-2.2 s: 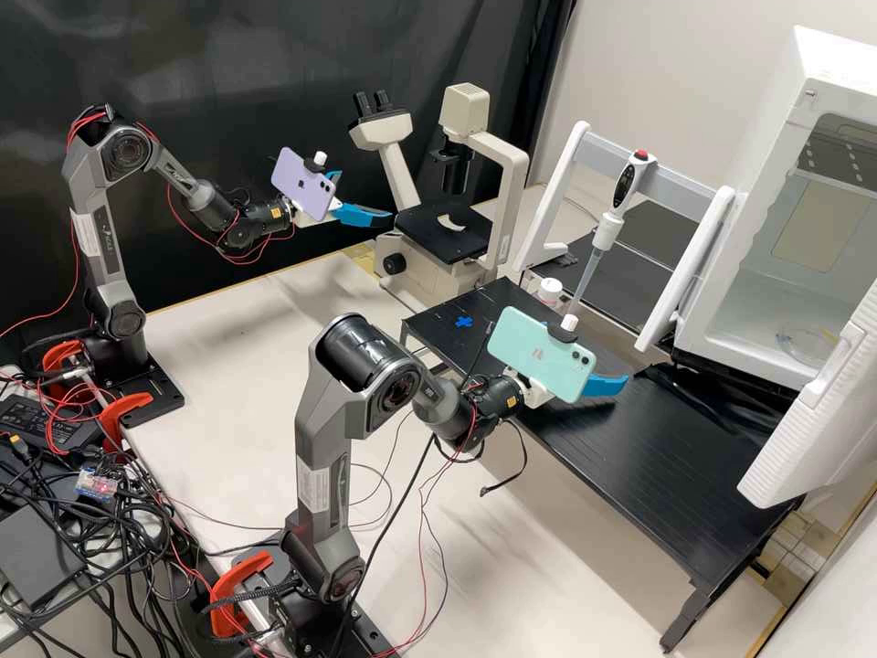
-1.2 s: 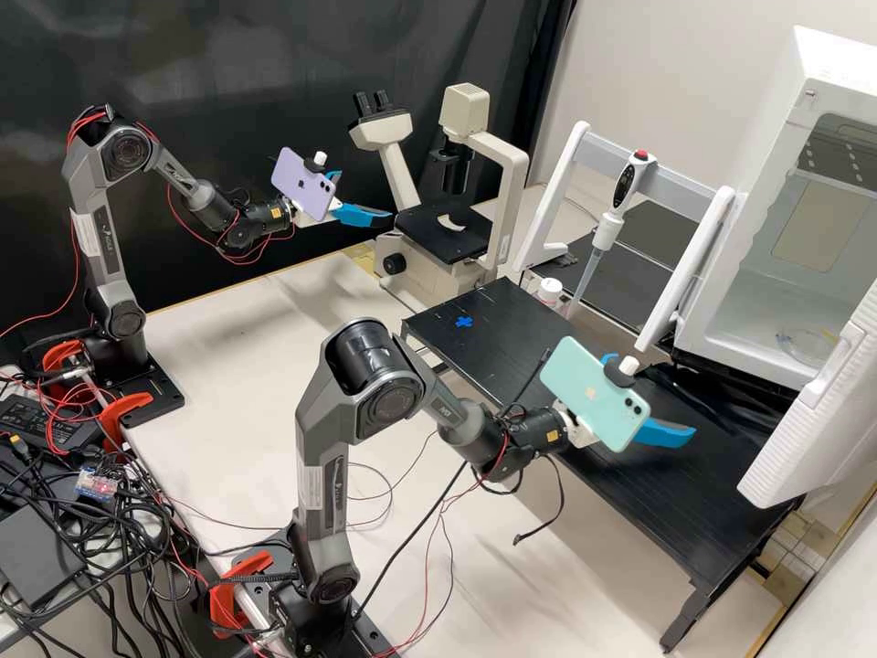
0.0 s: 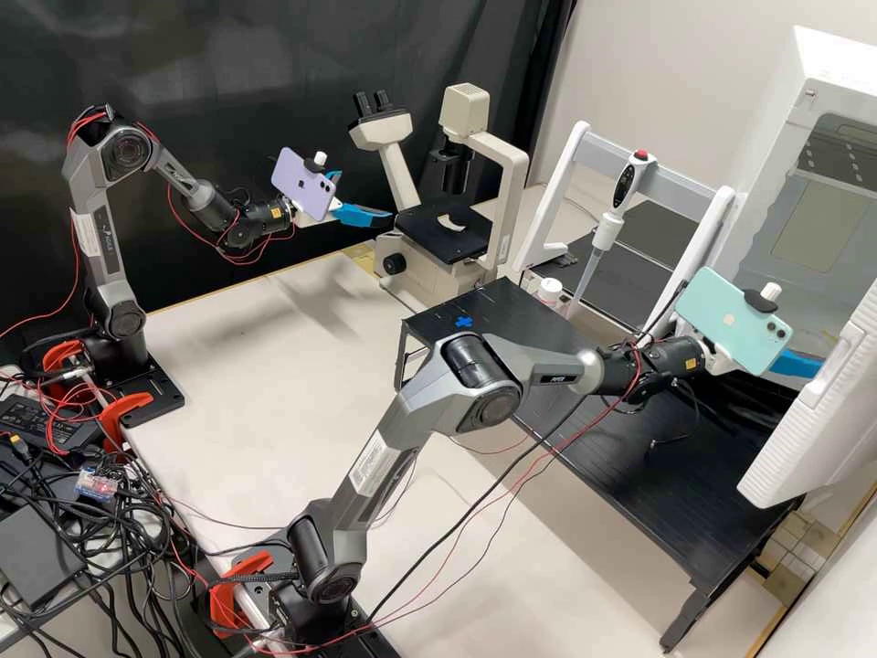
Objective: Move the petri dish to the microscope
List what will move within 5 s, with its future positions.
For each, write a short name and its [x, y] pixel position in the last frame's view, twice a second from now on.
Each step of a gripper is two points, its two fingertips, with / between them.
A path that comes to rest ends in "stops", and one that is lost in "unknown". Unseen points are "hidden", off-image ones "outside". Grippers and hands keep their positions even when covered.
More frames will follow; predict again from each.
clear petri dish: [806, 345] [806, 345] [806, 345] [806, 345] [806, 345] [806, 345] [800, 347] [774, 353] [748, 360] [702, 356] [578, 311]
robot's right gripper: [825, 366]/[753, 300] [841, 357]/[769, 296] [834, 366]/[765, 307] [827, 357]/[782, 320] [834, 365]/[789, 327] [833, 366]/[788, 327] [832, 369]/[788, 330] [825, 377]/[781, 336] [808, 385]/[760, 342] [749, 387]/[700, 340] [610, 332]/[558, 297]

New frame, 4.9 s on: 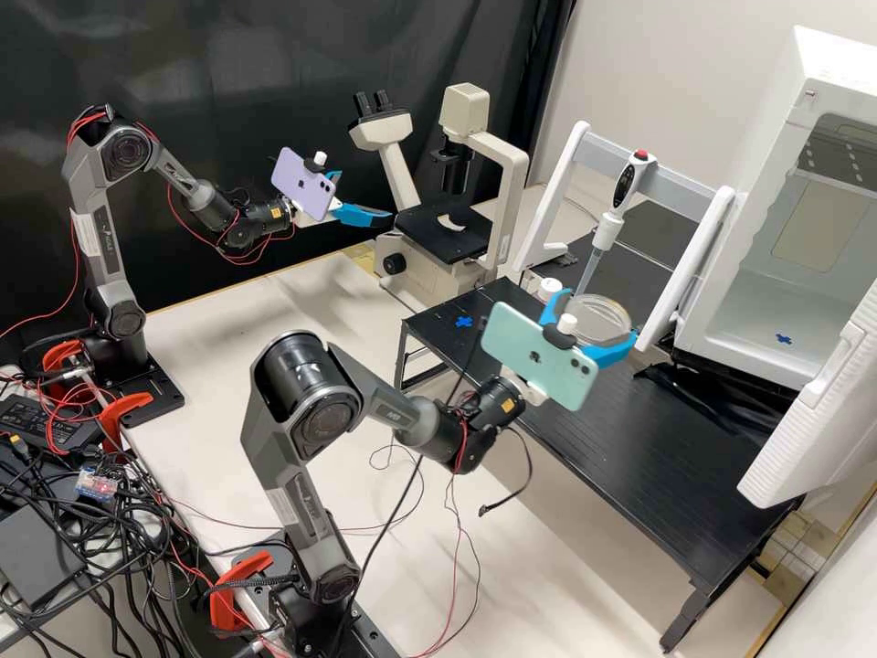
clear petri dish: [598, 319] [502, 278] [438, 245] [435, 236] [432, 226] [432, 217] [447, 214] stops
robot's right gripper: [637, 343]/[586, 305] [538, 291]/[485, 267] [474, 248]/[422, 235] [453, 229]/[403, 220] [463, 228]/[417, 218] [464, 221]/[419, 213] [478, 228]/[436, 219] [477, 238]/[436, 225] [469, 237]/[426, 224] [480, 246]/[414, 227] [466, 251]/[396, 236]

